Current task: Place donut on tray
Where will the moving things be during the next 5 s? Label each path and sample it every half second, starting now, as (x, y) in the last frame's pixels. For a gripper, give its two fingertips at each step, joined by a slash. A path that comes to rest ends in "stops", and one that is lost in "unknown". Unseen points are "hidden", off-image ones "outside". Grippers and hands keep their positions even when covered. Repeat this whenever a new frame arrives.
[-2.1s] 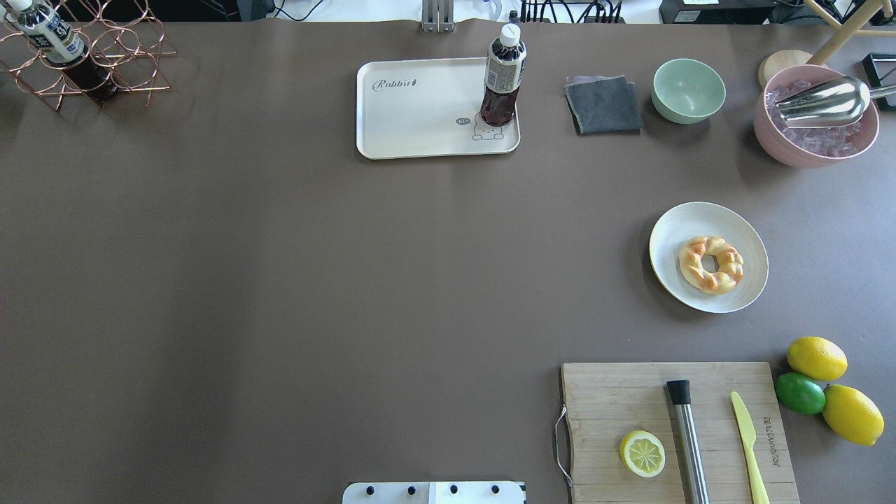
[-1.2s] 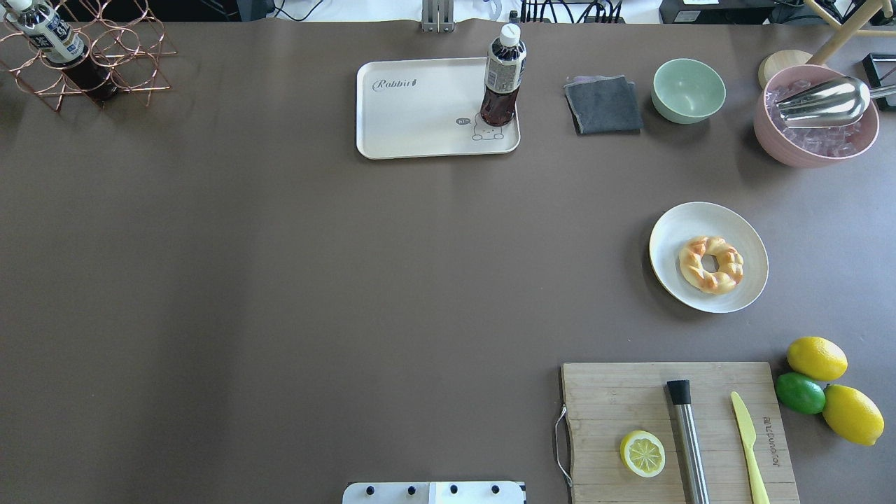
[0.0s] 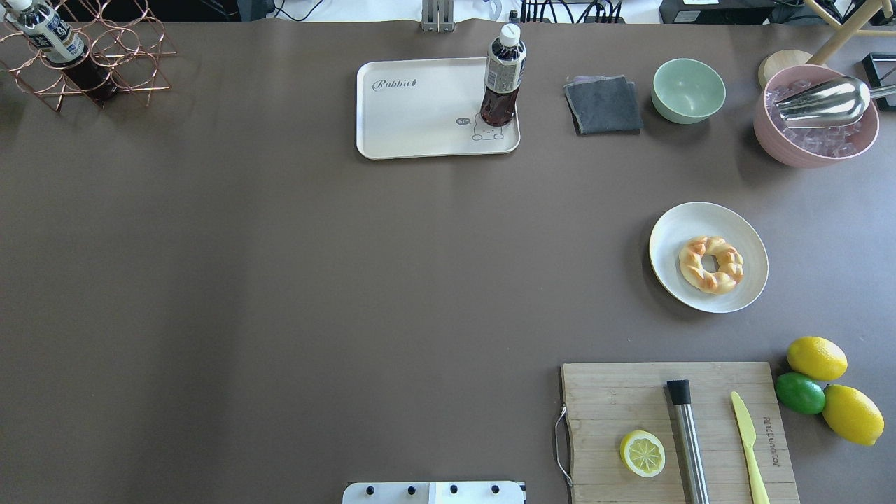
braided golden donut: (711, 265) (711, 265) (711, 265) (711, 265) (711, 265) (711, 265) (711, 265) (698, 254) (654, 229) (620, 220) (561, 221)
round white plate: (708, 258) (708, 258) (708, 258) (708, 258) (708, 258) (708, 258) (708, 258) (695, 245) (650, 217) (615, 209) (555, 210)
robot's left gripper: outside outside outside outside outside outside outside outside outside outside/(8, 215) (176, 226)/(225, 214)
robot's right gripper: outside outside outside (874, 235)/outside (761, 228)/(806, 234) (741, 241)/(780, 247) (747, 249)/(774, 253) (745, 246)/(749, 246) (706, 219)/(708, 220) (653, 223)/(655, 224) (587, 222)/(590, 223)

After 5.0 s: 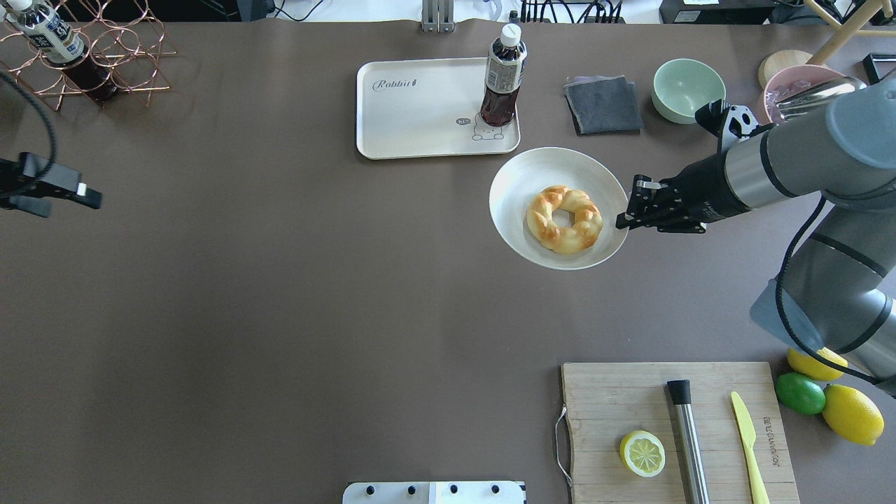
braided golden donut: (564, 220) (530, 235) (497, 249) (464, 263) (448, 268) (439, 270) (437, 270) (438, 270) (432, 234) (426, 198) (422, 124)
round white plate: (559, 209) (524, 223) (490, 238) (457, 252) (440, 257) (430, 259) (429, 261) (431, 262) (423, 228) (415, 195) (412, 124)
robot's left gripper: (160, 223)/(209, 212) (285, 259)/(336, 241) (333, 270)/(384, 250) (342, 272)/(391, 253) (342, 274)/(391, 255) (345, 277)/(389, 259) (362, 274)/(377, 268) (368, 267)/(371, 266) (363, 257)/(366, 256) (357, 186)/(359, 184) (367, 128)/(368, 126)
robot's right gripper: (593, 222)/(596, 223) (547, 236)/(549, 238) (533, 252)/(535, 253) (522, 266)/(524, 267) (502, 276)/(505, 278) (495, 276)/(498, 277) (493, 277)/(495, 278) (493, 279)/(495, 281) (479, 265)/(508, 279) (492, 243)/(544, 271) (532, 249)/(583, 276)

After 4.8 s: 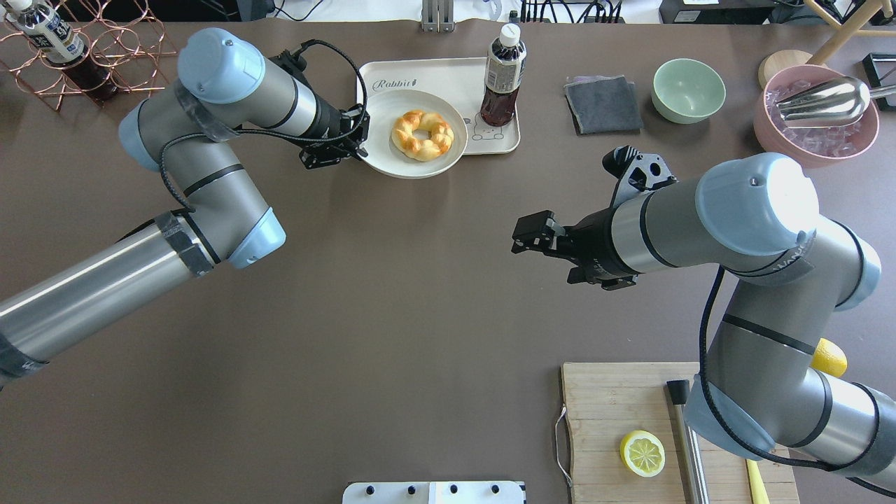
braided golden donut: (421, 134) (423, 107) (424, 91) stops
round white plate: (412, 133) (412, 107) (413, 92) stops
robot's left gripper: (362, 142)/(364, 140) (375, 122)/(377, 120) (377, 122)/(379, 119) (368, 134)/(389, 108) (277, 151)/(307, 128) (104, 163)/(137, 157) outside outside outside outside outside
robot's right gripper: (520, 248)/(571, 275) (541, 248)/(591, 275) (547, 245)/(597, 273) (551, 237)/(601, 265) (602, 213)/(653, 239) (724, 200)/(779, 214) (864, 211)/outside outside outside outside outside

